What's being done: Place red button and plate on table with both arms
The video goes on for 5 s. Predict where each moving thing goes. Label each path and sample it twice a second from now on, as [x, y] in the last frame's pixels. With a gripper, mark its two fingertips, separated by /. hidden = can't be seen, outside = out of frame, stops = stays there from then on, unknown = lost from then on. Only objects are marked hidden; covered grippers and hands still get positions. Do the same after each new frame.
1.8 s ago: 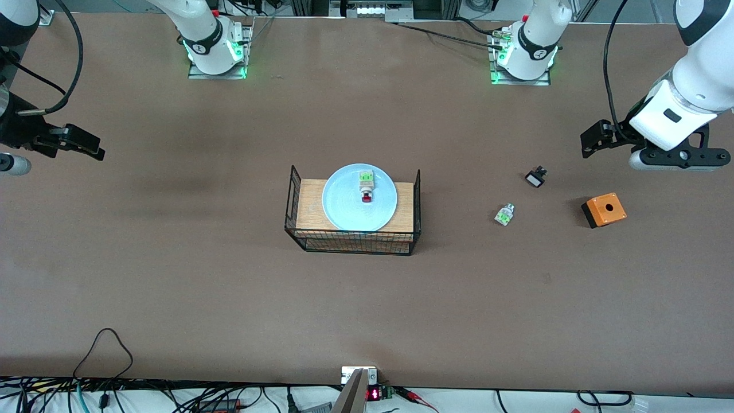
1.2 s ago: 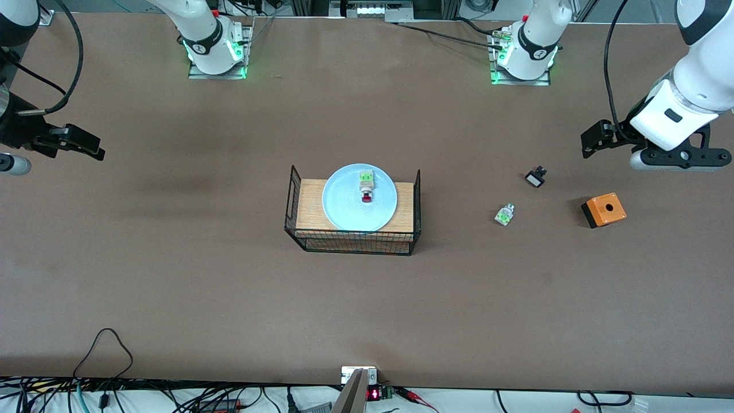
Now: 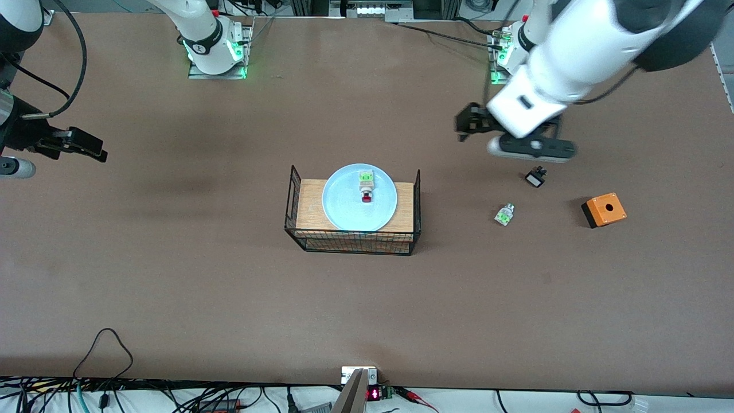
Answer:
robot's left gripper: [462, 138]/[505, 143] [361, 161]/[399, 163] [347, 170]/[382, 172] [345, 182]/[375, 184] [354, 188]/[371, 189] [366, 188]/[382, 188] [430, 190]/[447, 187] [523, 220]/[539, 221] [543, 241]/[557, 245] [540, 236]/[553, 240] [536, 231]/[567, 240]
robot's right gripper: [60, 155]/[103, 158] [60, 155]/[103, 158] [61, 156]/[104, 159] [61, 157]/[104, 160] [65, 160]/[108, 163] [65, 160]/[108, 163] [91, 148]/[129, 157] [183, 125]/[219, 141] [249, 130]/[282, 149] [300, 142]/[326, 165] [328, 165]/[349, 190]

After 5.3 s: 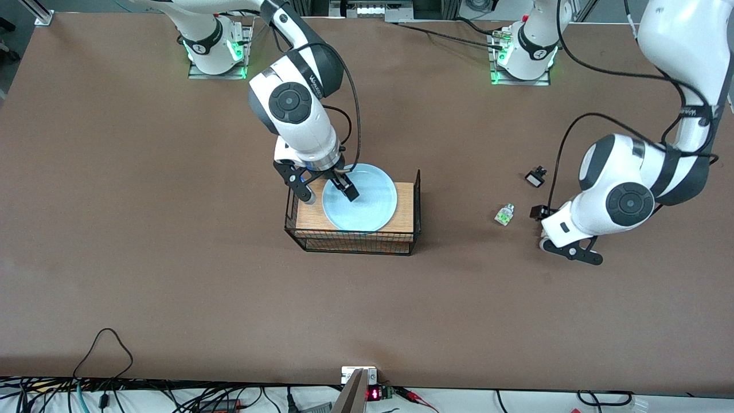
light blue plate: [359, 197] [359, 197] [361, 199] [359, 196] [354, 186] [348, 176] [277, 181] [214, 188] [194, 192] [198, 191] [208, 191]
robot's left gripper: [538, 219]/[572, 228] [525, 186]/[566, 195] [534, 174]/[579, 183] [547, 184]/[590, 193] [587, 174]/[632, 180] [593, 171]/[638, 176] [597, 171]/[643, 177] stops
robot's right gripper: [330, 172]/[350, 196] [326, 172]/[347, 196] [329, 176]/[344, 193] [336, 182]/[339, 187] [335, 178]/[336, 179] [323, 152]/[324, 153] [250, 152]/[251, 153] [150, 175]/[151, 175] [145, 186]/[146, 186] [169, 193]/[170, 192] [169, 192]/[178, 191]

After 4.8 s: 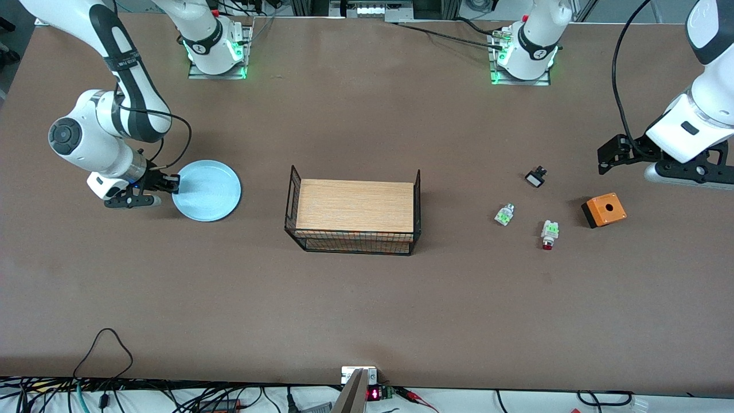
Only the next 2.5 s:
robot's right gripper: [173, 191]/[175, 191] [157, 191]/[180, 190] [149, 189]/[182, 190] [84, 178]/[123, 182] [37, 162]/[82, 167] [46, 154]/[89, 158]

